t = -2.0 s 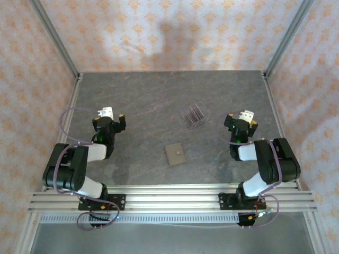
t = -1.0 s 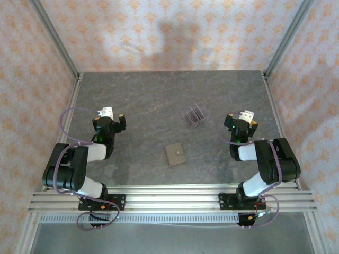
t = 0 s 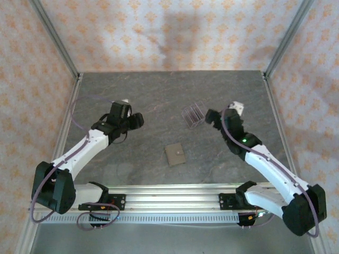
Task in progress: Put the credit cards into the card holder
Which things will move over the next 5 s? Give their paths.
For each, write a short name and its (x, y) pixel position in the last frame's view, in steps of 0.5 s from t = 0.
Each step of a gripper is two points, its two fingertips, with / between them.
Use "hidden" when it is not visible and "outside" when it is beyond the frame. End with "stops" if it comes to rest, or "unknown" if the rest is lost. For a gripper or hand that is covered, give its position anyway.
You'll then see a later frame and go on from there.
robot's left gripper: (130, 121)/(140, 118) (167, 143)/(168, 143) (167, 148)/(168, 148) (168, 148)/(168, 148) (168, 149)/(168, 149) (172, 149)/(172, 149) stops
robot's right gripper: (213, 111)/(232, 118) (186, 139)/(192, 139) (176, 152)/(183, 151) (176, 153)/(182, 152) (180, 150)/(180, 150) (192, 149)/(195, 149) (193, 138)/(197, 139) (183, 147)/(183, 147) (183, 149)/(190, 150) (184, 150)/(187, 150) (186, 149)/(186, 149)

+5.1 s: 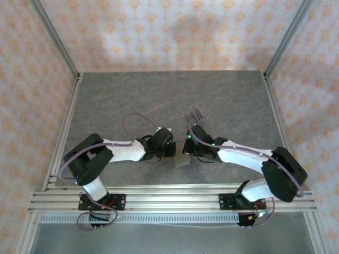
taupe card holder wallet: (182, 155) (184, 155) (183, 154) (179, 155) (177, 154) (174, 155) (170, 156) (167, 157) (165, 157) (163, 157) (168, 156)
robot's left gripper: (174, 150)/(174, 150) (169, 148)/(176, 149) (166, 156)/(166, 156) (168, 158)/(168, 158) (167, 158)/(167, 158) (148, 159)/(148, 158) (138, 158)/(139, 157) (135, 154)/(137, 153) (141, 155)/(143, 155) (151, 155)/(152, 155) (159, 154)/(159, 154)
robot's right gripper: (186, 147)/(186, 147) (192, 145)/(192, 145) (181, 143)/(181, 143) (173, 144)/(173, 144) (167, 145)/(168, 145) (174, 146)/(174, 146) (159, 154)/(166, 154) (147, 157)/(159, 158) (146, 153)/(157, 157) (154, 147)/(163, 153) (166, 146)/(175, 151)

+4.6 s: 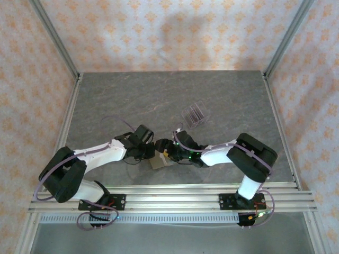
taupe card holder wallet: (163, 157) (169, 156) (174, 155) (177, 155) (177, 155) (177, 155) (183, 156) (184, 155) (182, 155) stops
robot's left gripper: (152, 154)/(153, 154) (160, 154)/(160, 154) (164, 152)/(164, 152) (164, 152)/(164, 152) (164, 152)/(164, 152) (164, 152)/(164, 152) (169, 151)/(169, 151) (169, 151)/(169, 151) (166, 152)/(166, 152) stops
robot's right gripper: (155, 147)/(164, 152) (169, 146)/(178, 151) (174, 140)/(179, 140) (183, 146)/(188, 146) (184, 147)/(189, 147) (185, 147)/(185, 147) (176, 148)/(178, 148) (171, 149)/(178, 150) (167, 150)/(176, 152) (167, 148)/(178, 151) (171, 147)/(182, 149)

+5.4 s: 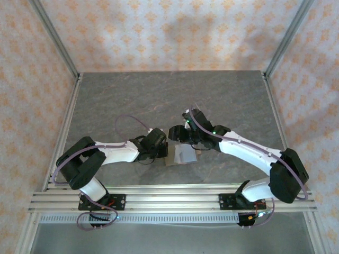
robot's left gripper: (166, 151)/(166, 151) (166, 151)/(166, 151) (166, 151)/(166, 151) (157, 153)/(160, 153) (154, 154)/(160, 154) (157, 155)/(164, 155) (160, 153)/(167, 154) stops
robot's right gripper: (170, 135)/(178, 136) (183, 152)/(183, 152) (174, 150)/(174, 150) (169, 148)/(173, 149) (167, 149)/(172, 150) (173, 137)/(178, 138) (192, 110)/(196, 111) (187, 114)/(191, 114) stops

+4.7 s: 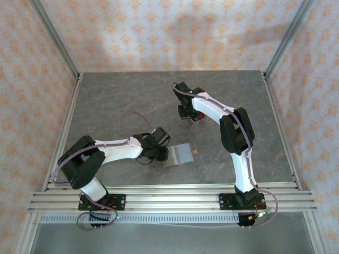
pale pink credit card: (192, 115) (190, 114) (188, 117) (184, 129) (178, 146) (179, 146) (178, 147) (177, 149) (176, 152) (177, 154) (177, 155)
robot's right gripper: (187, 116)/(190, 116) (189, 114)/(189, 114) (190, 110)/(190, 110) (187, 135)/(187, 135) (180, 145)/(180, 145) (180, 144)/(180, 144) (181, 146)/(181, 146) (178, 148)/(178, 148) (179, 151)/(179, 151) (180, 153)/(180, 153) (181, 155)/(181, 155)

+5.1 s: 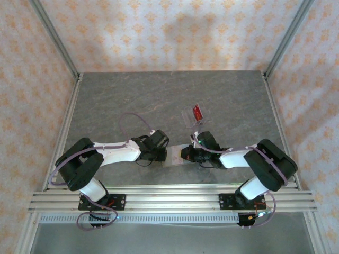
pale pink credit card: (177, 155) (174, 155) (172, 155) (171, 156) (171, 156) (171, 156) (171, 156) (169, 155) stops
robot's right gripper: (180, 155)/(180, 155) (177, 155)/(177, 155) (173, 155)/(174, 155) (178, 154)/(182, 155) (178, 151)/(178, 151) (179, 153)/(179, 153) (176, 154)/(177, 154) (175, 153)/(177, 154) (172, 152)/(176, 152) (175, 151)/(180, 151) (177, 147)/(183, 146)

